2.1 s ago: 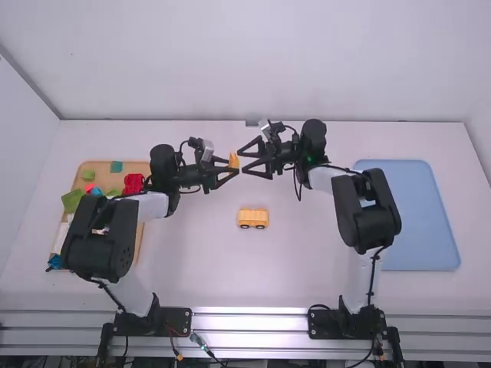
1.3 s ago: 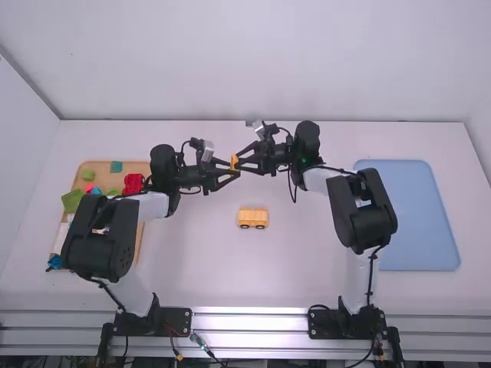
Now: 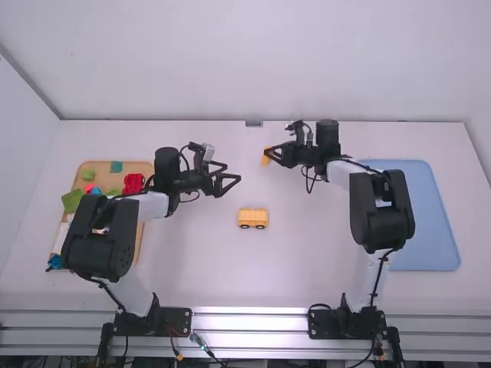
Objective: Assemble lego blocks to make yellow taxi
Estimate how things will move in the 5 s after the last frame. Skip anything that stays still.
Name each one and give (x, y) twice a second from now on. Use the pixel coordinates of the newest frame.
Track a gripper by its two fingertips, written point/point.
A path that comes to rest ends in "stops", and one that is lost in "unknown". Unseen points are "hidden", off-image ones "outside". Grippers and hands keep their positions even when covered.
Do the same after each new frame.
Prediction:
yellow lego roof block: (266, 156) (283, 188) (297, 214) (292, 218) (290, 218) (290, 218) (290, 218) (289, 218) (288, 218) (282, 217) (269, 213)
robot's left gripper: (227, 166)/(240, 177) (220, 161)/(237, 171) (208, 161)/(228, 166) (208, 159)/(226, 167) (213, 165)/(229, 177) (236, 188)/(240, 215) (246, 200)/(246, 229) (248, 200)/(248, 229) (247, 200)/(247, 228) (252, 209)/(253, 234) (255, 210)/(255, 226)
robot's right gripper: (265, 151)/(269, 150) (284, 192)/(291, 189) (290, 213)/(295, 207) (285, 222)/(286, 215) (277, 224)/(283, 198) (282, 219)/(288, 193) (288, 232)/(295, 205) (287, 232)/(294, 207) (290, 221)/(291, 216) (283, 218)/(284, 210) (266, 219)/(267, 211)

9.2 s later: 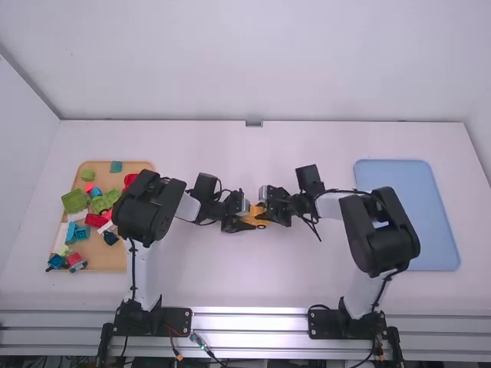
robot's right gripper: (255, 216)/(256, 208) (257, 217)/(258, 209) (255, 218)/(255, 211) (256, 218)/(256, 210) (255, 218)/(255, 211) (253, 216)/(253, 209) (253, 216)/(253, 209) (256, 219)/(256, 209) (255, 221)/(255, 209) (262, 219)/(264, 190) (261, 229)/(265, 201)

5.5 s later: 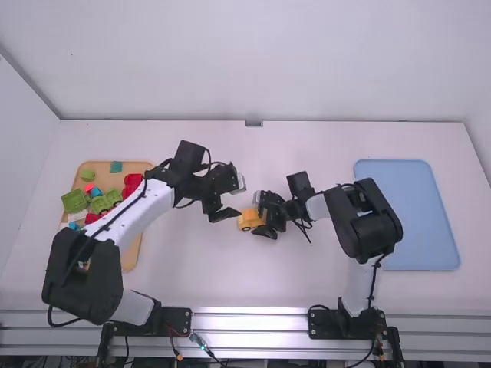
yellow lego roof block: (252, 214) (250, 212) (287, 190) (361, 178) (395, 190) (391, 200) (391, 200) hidden hidden hidden (391, 200)
yellow lego wheeled car base: (252, 219) (250, 218) (287, 195) (359, 183) (392, 194) (388, 202) (388, 202) hidden hidden hidden (388, 202)
robot's left gripper: (235, 183)/(240, 214) (230, 184)/(236, 215) (229, 180)/(236, 211) (229, 170)/(238, 200) (226, 169)/(241, 197) (220, 166)/(239, 191) (202, 135)/(232, 148) (175, 123)/(207, 130) (142, 148)/(166, 149) (150, 184)/(160, 184) (159, 208)/(159, 208)
robot's right gripper: (252, 232)/(255, 206) (249, 226)/(249, 210) (267, 213)/(270, 197) (360, 181)/(376, 175) (388, 194)/(407, 197) (381, 194)/(408, 204) (369, 146)/(404, 149) (348, 130)/(383, 127) (354, 135)/(381, 134) (363, 169)/(375, 169) (361, 196)/(361, 196)

